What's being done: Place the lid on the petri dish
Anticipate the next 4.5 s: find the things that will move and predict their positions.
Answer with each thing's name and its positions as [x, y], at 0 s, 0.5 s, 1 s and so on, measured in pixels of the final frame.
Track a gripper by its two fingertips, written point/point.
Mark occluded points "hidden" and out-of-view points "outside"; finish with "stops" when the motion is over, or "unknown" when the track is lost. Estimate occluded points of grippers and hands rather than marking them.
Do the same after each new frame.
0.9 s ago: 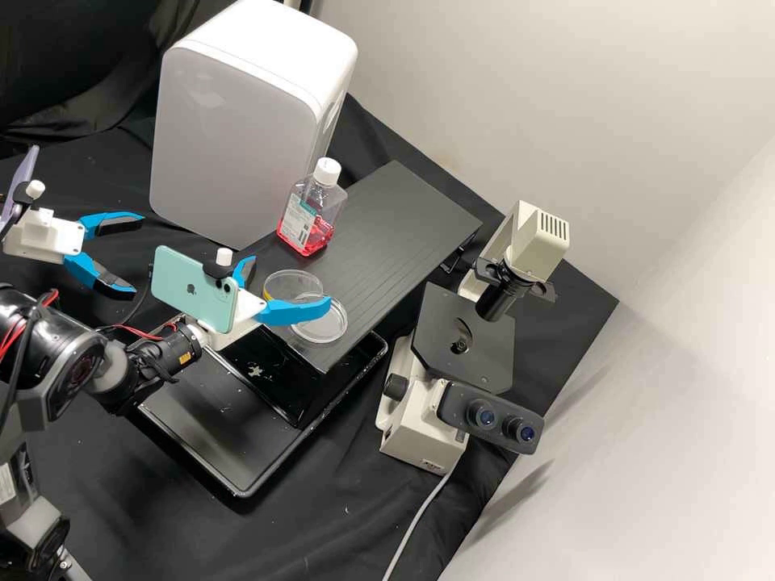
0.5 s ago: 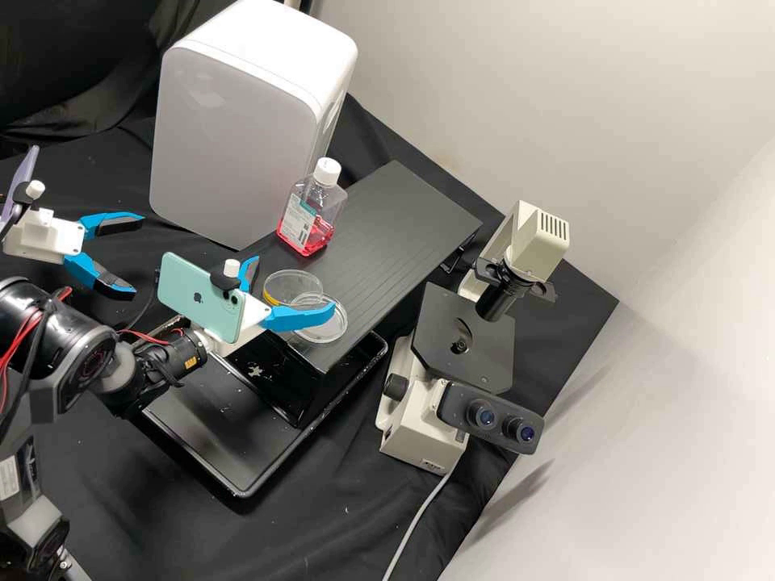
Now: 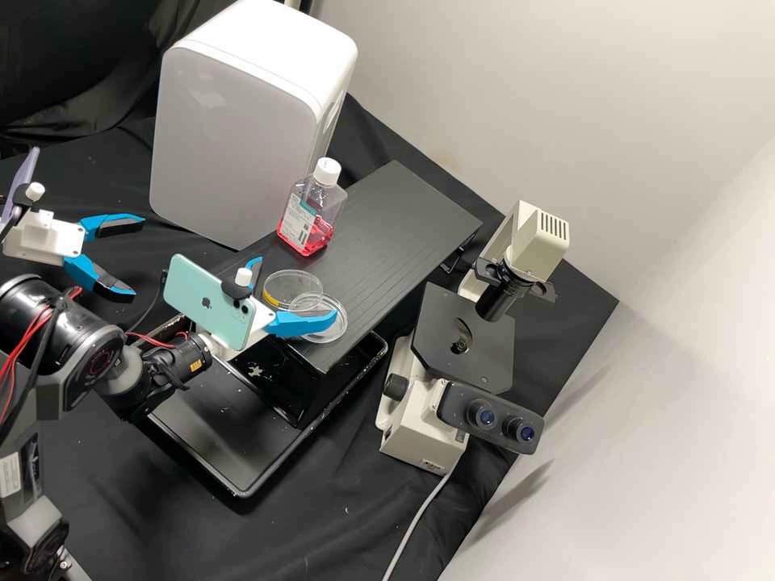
clear petri dish lid with yellow tape: [293, 292] [293, 292] [300, 295] [304, 297] [306, 298] [310, 306] [312, 310] [317, 313] [318, 314] [313, 318]
robot's left gripper: [124, 292]/[138, 223] [124, 292]/[138, 223] [125, 291]/[139, 223] [125, 292]/[139, 224] [126, 292]/[139, 223] [127, 289]/[138, 221] [128, 289]/[138, 221] [128, 288]/[138, 220] [131, 282]/[134, 208] [121, 268]/[122, 192]
robot's right gripper: [321, 306]/[280, 276] [321, 306]/[280, 275] [324, 308]/[283, 278] [333, 318]/[294, 284] [333, 327]/[294, 290] [341, 331]/[303, 292] [335, 340]/[298, 298] [343, 362]/[283, 291] [338, 361]/[278, 290] [319, 359]/[257, 282]

